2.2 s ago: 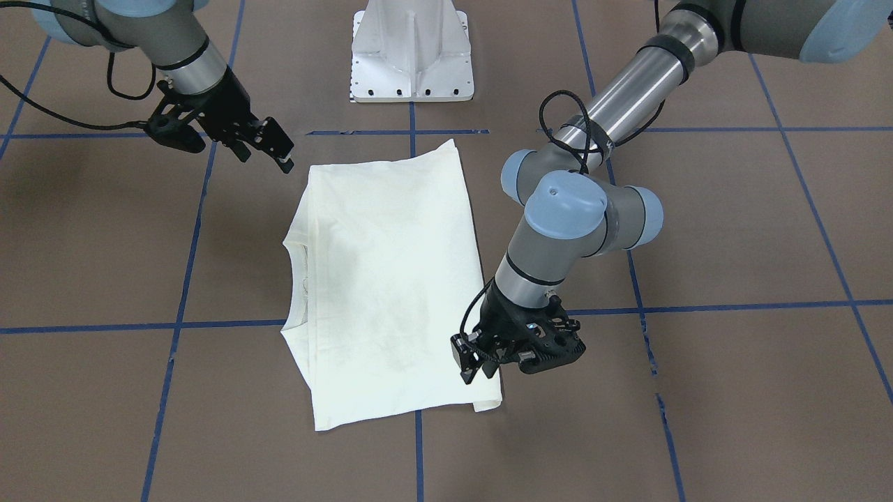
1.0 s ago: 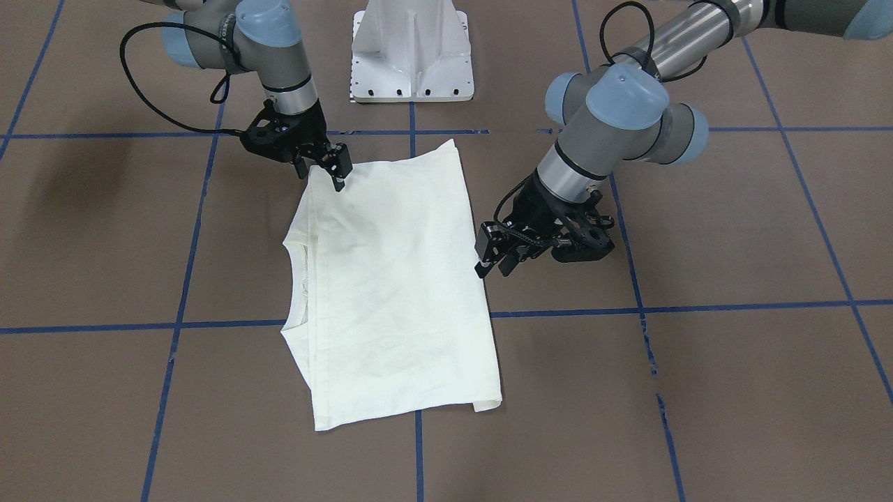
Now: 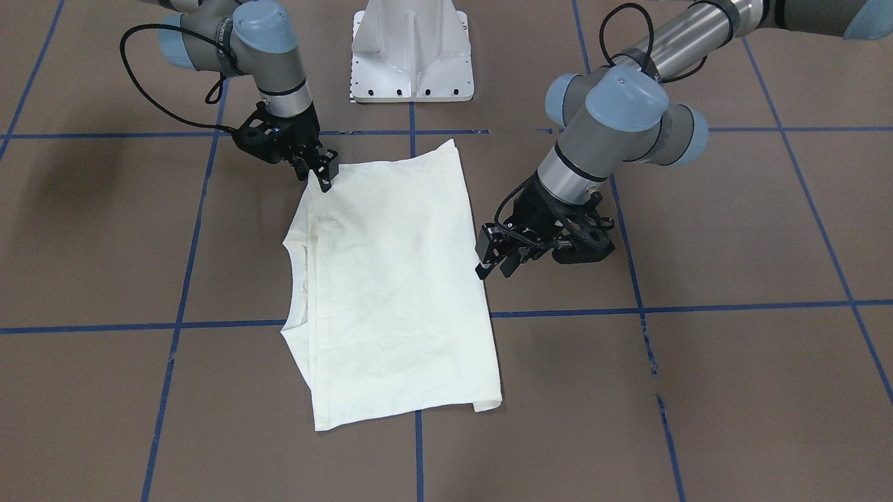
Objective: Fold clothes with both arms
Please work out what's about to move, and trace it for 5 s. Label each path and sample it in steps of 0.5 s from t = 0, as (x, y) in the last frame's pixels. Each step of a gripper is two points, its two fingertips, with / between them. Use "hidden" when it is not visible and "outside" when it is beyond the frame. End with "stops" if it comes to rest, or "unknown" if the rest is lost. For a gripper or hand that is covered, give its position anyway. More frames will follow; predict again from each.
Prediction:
robot's left gripper: (502, 274)/(479, 276) (501, 273)/(478, 275) (496, 266)/(473, 268) (479, 233)/(457, 235) (481, 232)/(460, 234) (482, 232)/(461, 234) (482, 232)/(461, 234) (482, 231)/(461, 233) (481, 229)/(460, 232) (478, 223)/(457, 226) (471, 186)/(451, 190)
robot's right gripper: (320, 191)/(304, 183) (311, 182)/(311, 182) (311, 175)/(311, 175) (315, 169)/(315, 169) (322, 186)/(307, 178) (331, 187)/(307, 175) (331, 185)/(308, 174) (326, 184)/(306, 174) (319, 179)/(317, 178) (321, 170)/(320, 170) (322, 165)/(320, 165)

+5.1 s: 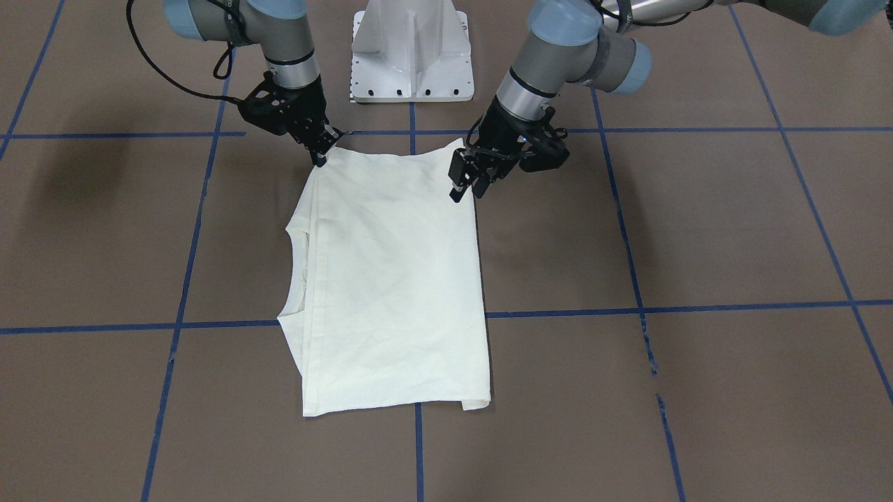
white T-shirt: (388, 279) (388, 278) (388, 278) (388, 278) (388, 279) (392, 287) (395, 295) (398, 302) (399, 310) (402, 320) (401, 322)
robot's left gripper: (470, 180)/(448, 185) (465, 158)/(443, 164) (472, 153)/(450, 160) (464, 150)/(451, 155) (453, 130)/(452, 131) (445, 105)/(444, 106) (462, 170)/(460, 170) (468, 249)/(466, 250) (484, 299)/(483, 300) (504, 343)/(498, 344) (514, 319)/(510, 319)
robot's right gripper: (322, 164)/(321, 164) (321, 163)/(320, 163) (321, 163)/(320, 163) (321, 164)/(320, 163) (321, 158)/(320, 157) (318, 144)/(317, 143) (320, 210)/(318, 209) (320, 283)/(319, 282) (329, 330)/(327, 329) (326, 354)/(325, 353) (322, 359)/(321, 358)

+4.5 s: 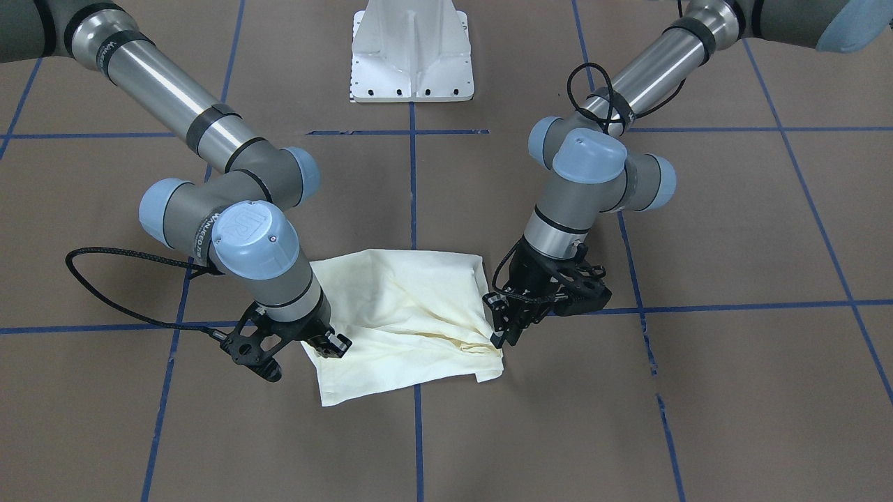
white T-shirt: (402, 321) (401, 322) (400, 323) (399, 325) (397, 322) (394, 319) (388, 321) (381, 323) stops
robot's left gripper: (505, 343)/(498, 344) (513, 317)/(511, 317) (480, 284)/(480, 284) (462, 273)/(462, 273) (459, 255)/(459, 255) (455, 240)/(455, 240) (453, 221)/(453, 221) (461, 221)/(461, 221) (447, 255)/(447, 255) (448, 277)/(448, 277) (455, 279)/(455, 279)
robot's right gripper: (326, 354)/(325, 353) (322, 359)/(320, 358) (321, 360)/(319, 359) (321, 360)/(319, 359) (320, 360)/(319, 359) (315, 361)/(313, 360) (309, 363)/(308, 362) (295, 381)/(281, 372) (274, 389)/(232, 364) (267, 381)/(223, 355) (267, 380)/(222, 354)

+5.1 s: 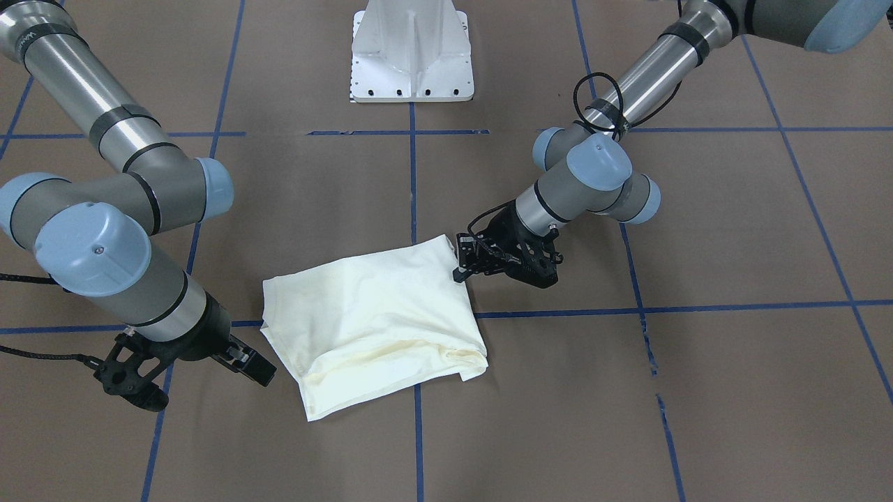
robot's left gripper: (456, 278)/(456, 278) (467, 274)/(467, 274) (525, 276)/(525, 276) (692, 287)/(691, 287) (890, 272)/(888, 272) outside outside outside outside outside outside
robot's right gripper: (266, 380)/(222, 354) (259, 379)/(215, 353) (197, 360)/(154, 336) (89, 306)/(40, 293) outside outside outside outside outside outside outside

